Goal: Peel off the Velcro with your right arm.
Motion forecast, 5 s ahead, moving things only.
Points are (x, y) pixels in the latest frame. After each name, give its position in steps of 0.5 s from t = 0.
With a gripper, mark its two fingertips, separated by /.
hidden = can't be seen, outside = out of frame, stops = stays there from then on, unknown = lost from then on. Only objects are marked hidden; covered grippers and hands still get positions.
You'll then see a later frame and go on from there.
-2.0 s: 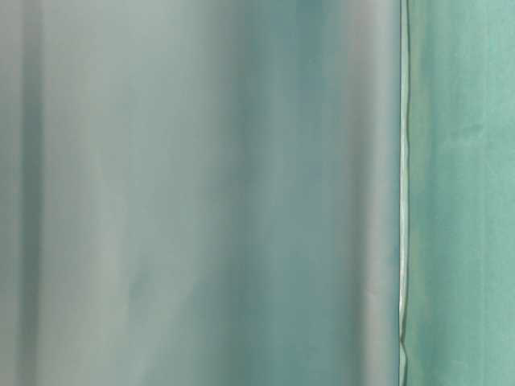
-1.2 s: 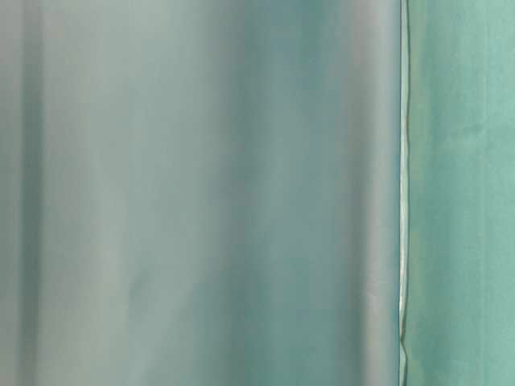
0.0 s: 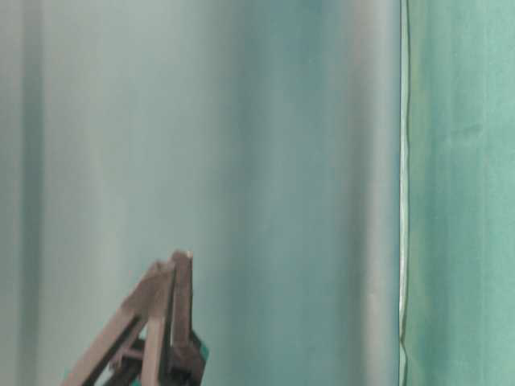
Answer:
black Velcro strap: hidden hidden hidden hidden hidden hidden hidden hidden hidden (392, 169) (309, 174)
left gripper: (172, 262)/(188, 253) (251, 215)/(245, 212) (354, 231)/(334, 215) (468, 236)/(429, 223) (513, 221)/(499, 211) (513, 227)/(513, 216) (513, 234)/(513, 224) (494, 223)/(493, 215) (459, 201)/(455, 195) (405, 188)/(403, 186) (322, 189)/(326, 192)

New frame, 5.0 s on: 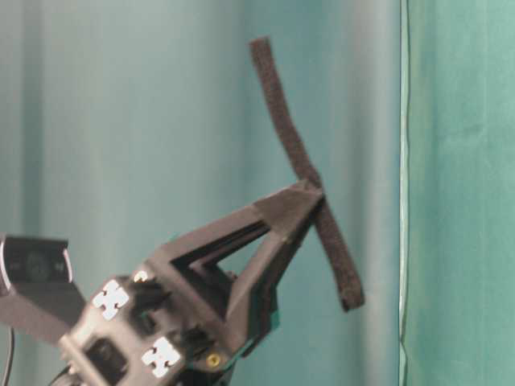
black Velcro strap: (306, 174) (198, 212) (199, 220) (199, 220) (200, 220) (200, 220) (202, 224) (201, 224) (213, 220) (221, 218) (222, 218)
left gripper: (319, 189)/(323, 192) (204, 220)/(221, 223) (203, 227)/(221, 230) (204, 226)/(223, 229) (205, 225)/(224, 229) (205, 225)/(223, 229) (206, 226)/(224, 230) (206, 226)/(224, 230) (221, 221)/(239, 228) (231, 220)/(248, 226) (233, 220)/(250, 227)
right gripper: outside (108, 33)/(163, 2) (109, 102)/(173, 82) (112, 106)/(176, 87) (128, 110)/(179, 97) (137, 118)/(181, 106) (136, 138)/(165, 130) (131, 136)/(152, 130) (137, 137)/(151, 133) (141, 136)/(151, 135) (154, 139)/(165, 138)

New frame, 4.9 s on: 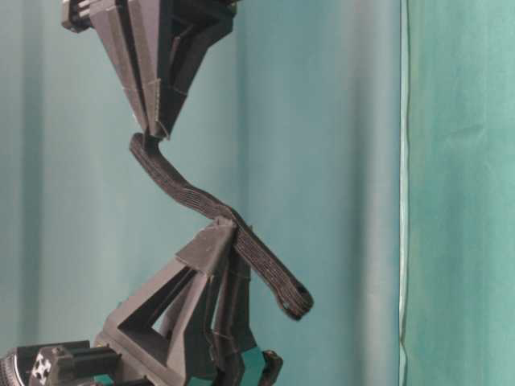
black Velcro strap: (221, 218) (223, 216) (223, 218) (224, 220) (226, 223) (231, 229) (248, 236) (243, 224) (235, 214) (233, 211) (232, 209)
left gripper: (233, 220)/(250, 227) (233, 221)/(250, 227) (227, 220)/(246, 226) (222, 218)/(241, 224) (224, 220)/(243, 226) (235, 228)/(254, 233) (252, 231)/(269, 237) (240, 223)/(257, 230) (231, 219)/(249, 225) stops
right gripper: (150, 138)/(162, 138) (171, 142)/(184, 142) (190, 157)/(203, 156) (208, 173)/(221, 171) (224, 194)/(237, 192) (237, 222)/(250, 220) (272, 232)/(286, 229) (349, 219)/(361, 215) (363, 188)/(373, 184) (327, 155)/(337, 150) (295, 108)/(304, 105)

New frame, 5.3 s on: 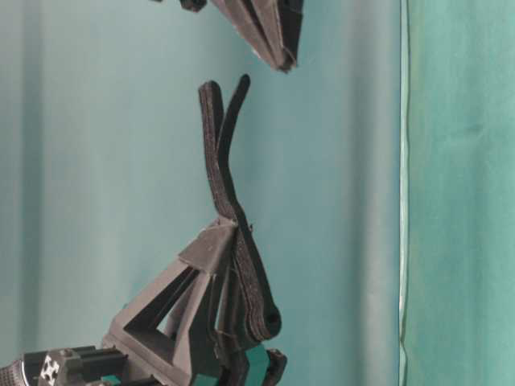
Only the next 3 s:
black Velcro strap: (232, 208) (234, 210) (245, 215) (242, 224) (257, 236) (270, 241) (274, 243)
left gripper: (233, 220)/(250, 226) (237, 223)/(254, 228) (249, 228)/(263, 233) (251, 242)/(259, 245) (268, 256)/(271, 257) (280, 261)/(283, 262) (284, 263)/(287, 263)
right gripper: (279, 70)/(289, 68) (264, 68)/(272, 66) (218, 72)/(226, 71) (208, 72)/(214, 72) (211, 72)/(216, 72) (216, 73)/(221, 72) (219, 73)/(224, 72)

